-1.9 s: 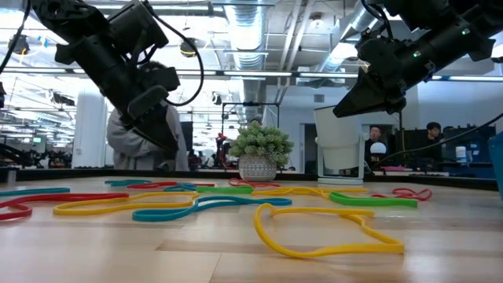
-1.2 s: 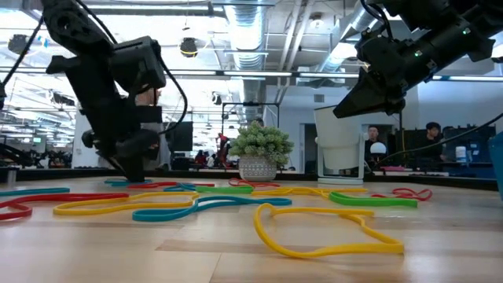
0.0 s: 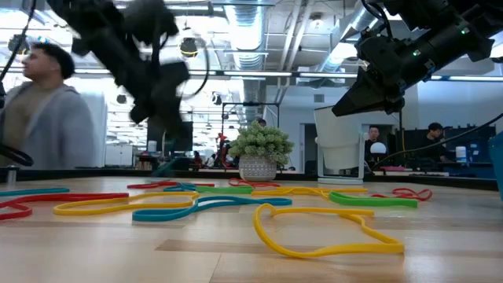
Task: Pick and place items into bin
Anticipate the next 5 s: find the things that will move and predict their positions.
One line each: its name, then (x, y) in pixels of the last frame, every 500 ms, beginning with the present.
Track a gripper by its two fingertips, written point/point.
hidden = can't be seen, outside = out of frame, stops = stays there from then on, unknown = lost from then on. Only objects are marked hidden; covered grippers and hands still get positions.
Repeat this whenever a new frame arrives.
teal rubber band: (167, 156) (277, 99) (409, 106) hidden hidden hidden hidden hidden hidden hidden hidden
robot's left gripper: (192, 136)/(192, 136) (273, 73)/(273, 73) (409, 49)/(409, 49) outside outside outside (484, 59)/(501, 39) outside (147, 13)/(151, 10) (136, 63)/(138, 57) (136, 66)/(138, 60)
robot's right gripper: (333, 110)/(334, 112) (324, 88)/(326, 89) (333, 100)/(335, 101) (367, 131)/(368, 130) (376, 104)/(378, 104) (379, 94)/(381, 94) (382, 90)/(383, 91) (380, 84)/(380, 86) (334, 66)/(331, 70) (267, 137)/(264, 138) (246, 189)/(242, 187)

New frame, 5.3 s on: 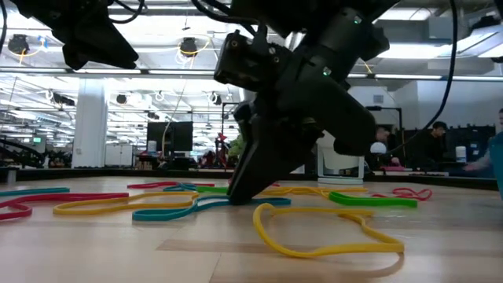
teal rubber band: (211, 208) (285, 169) (360, 130) hidden hidden hidden hidden hidden hidden hidden hidden
robot's left gripper: (136, 66)/(138, 59) (136, 66)/(138, 59) (138, 65)/(141, 59) (138, 64)/(142, 58) (139, 63)/(142, 58) (139, 63)/(142, 58) (138, 65)/(141, 60) (137, 65)/(140, 61) (137, 66)/(140, 61) (115, 92)/(117, 86) (41, 174)/(40, 174)
robot's right gripper: (237, 201)/(234, 199) (246, 199)/(246, 199) (349, 75)/(349, 75) outside outside outside outside outside outside (406, 17)/(398, 27) (362, 15)/(359, 22)

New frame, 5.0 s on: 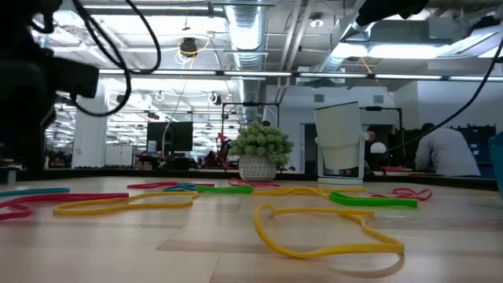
teal rubber band: (31, 192) (49, 181) (67, 171) (255, 13) (449, 69) (481, 170) (494, 177) (498, 162) (499, 149) (498, 130) hidden
robot's left gripper: (41, 174)/(40, 174) (32, 197)/(32, 199) (111, 140)/(111, 140) outside outside outside outside outside outside (484, 96)/(485, 95) outside
robot's right gripper: (362, 15)/(359, 22) (362, 15)/(359, 22) (361, 10)/(358, 17) outside (392, 3)/(391, 8) (392, 2)/(391, 8) (393, 4)/(392, 10) stops

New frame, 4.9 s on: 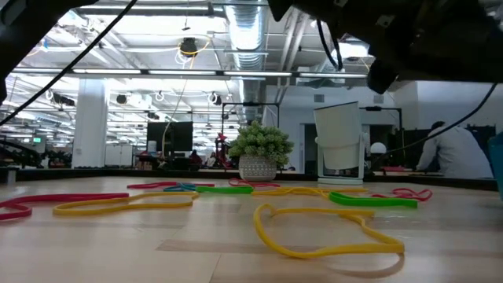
teal rubber band: (182, 187) (182, 187) (182, 187) (182, 187) (182, 187) (181, 187) (178, 175) (217, 114) (363, 31) hidden hidden
robot's left gripper: outside (333, 90)/(335, 86) outside (153, 17)/(153, 14) (138, 68)/(137, 62) (138, 69)/(138, 64) stops
robot's right gripper: (395, 7)/(393, 12) (399, 17)/(396, 23) outside/(360, 4) (286, 24)/(286, 32) (203, 132)/(207, 136) (175, 184)/(181, 184) (175, 194)/(175, 194) (213, 70)/(213, 70) (409, 7)/(409, 7) outside outside

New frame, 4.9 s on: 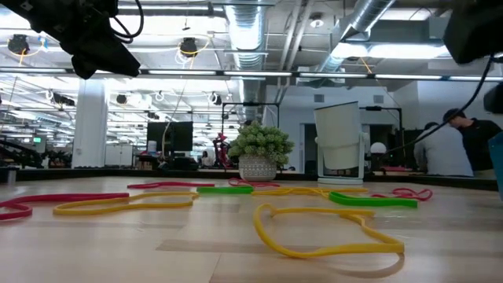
red rubber band: (170, 185) (170, 185) (170, 185) (170, 185) (170, 185) (170, 185) (170, 183) (196, 144) (352, 51) hidden hidden
robot's left gripper: (139, 72)/(140, 67) (139, 72)/(140, 67) (139, 72)/(140, 67) (137, 73)/(138, 67) (146, 106)/(150, 103) (175, 166)/(179, 166) (171, 190)/(174, 191) (228, 125)/(228, 125) (346, 29)/(346, 29) outside outside
robot's right gripper: outside outside outside (485, 8)/(464, 24) (390, 38)/(381, 47) (349, 94)/(346, 100) (353, 91)/(349, 98) (353, 66)/(351, 76) (377, 39)/(375, 49) (379, 43)/(377, 52) (381, 50)/(380, 58)

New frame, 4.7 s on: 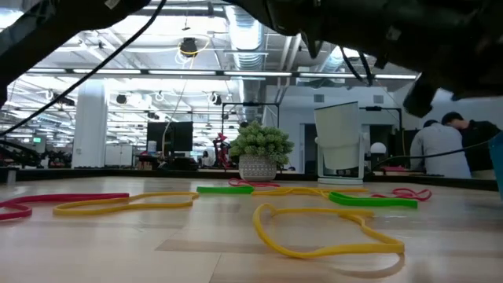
red rubber band: (404, 194) (404, 194) (404, 194) (404, 194) (404, 194) (404, 194) (404, 194) (402, 177) (429, 99) hidden hidden
robot's left gripper: outside outside (448, 113)/(462, 112) outside outside outside outside outside outside (113, 10)/(117, 9) (116, 14)/(120, 13)
robot's right gripper: (380, 47)/(379, 56) (382, 50)/(380, 58) (382, 50)/(380, 58) (384, 49)/(382, 58) (399, 103)/(393, 111) (405, 174)/(399, 176) (407, 208)/(400, 208) (380, 162)/(380, 162) (414, 43)/(414, 43) outside outside

